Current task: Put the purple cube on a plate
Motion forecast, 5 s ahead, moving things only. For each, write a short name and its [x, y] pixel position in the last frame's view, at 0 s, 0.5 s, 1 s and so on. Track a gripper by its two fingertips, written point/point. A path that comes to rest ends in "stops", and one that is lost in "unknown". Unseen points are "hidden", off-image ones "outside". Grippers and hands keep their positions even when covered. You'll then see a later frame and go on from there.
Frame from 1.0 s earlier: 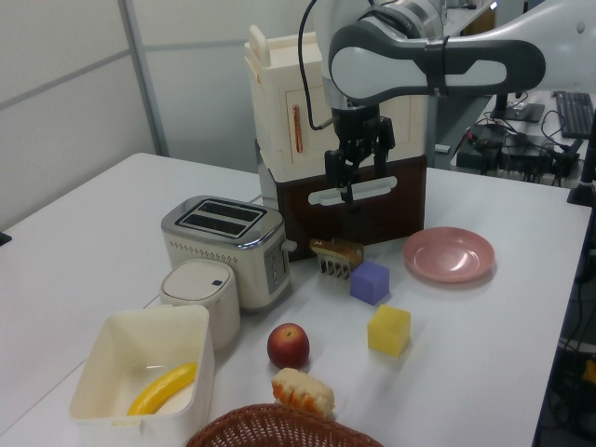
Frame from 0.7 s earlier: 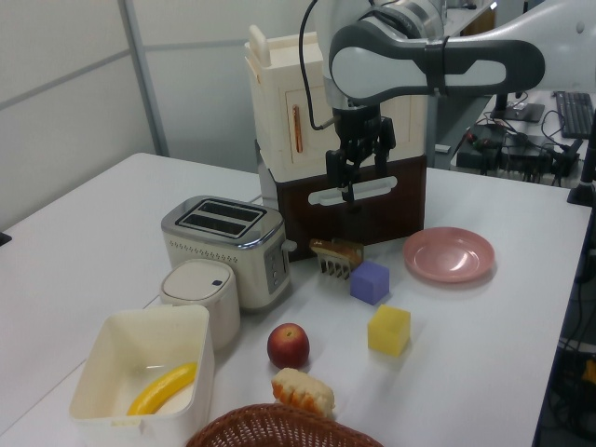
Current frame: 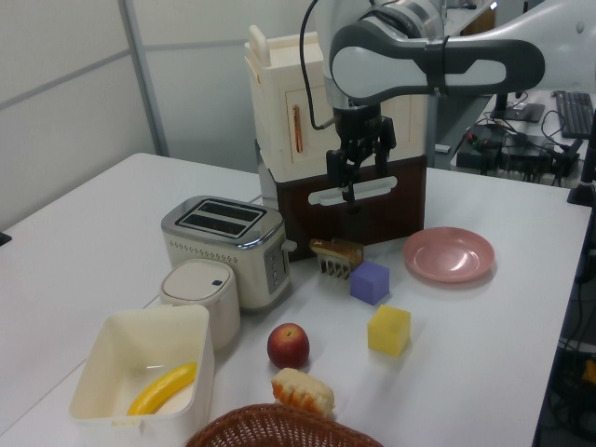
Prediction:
gripper: [382, 175]/[351, 199] [382, 175]/[351, 199] [382, 175]/[351, 199] [381, 176]/[351, 200] [381, 188]/[351, 213] [379, 206]/[350, 231] [376, 244]/[349, 270] [397, 245]/[372, 273] [392, 252]/[370, 280] [391, 251]/[368, 279] [388, 254]/[366, 282]

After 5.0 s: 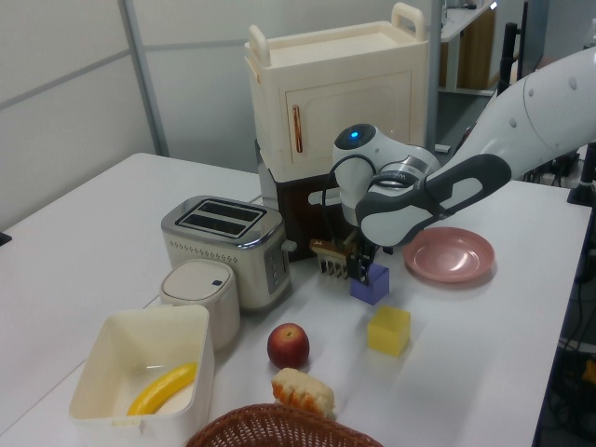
purple cube: [370, 282] [370, 282] [371, 279] [391, 258] [432, 222] [444, 226] [451, 225] [464, 245] [452, 254] [447, 255] [447, 255]
gripper: [388, 254]/[366, 282] [382, 267]/[361, 295] [379, 273]/[365, 292] [403, 242]/[387, 259] [448, 214]/[429, 230] [458, 220]/[439, 235] [463, 220]/[444, 235] [471, 209]/[441, 232] [460, 199]/[430, 223] [429, 153]/[395, 172] [382, 170]/[347, 185]

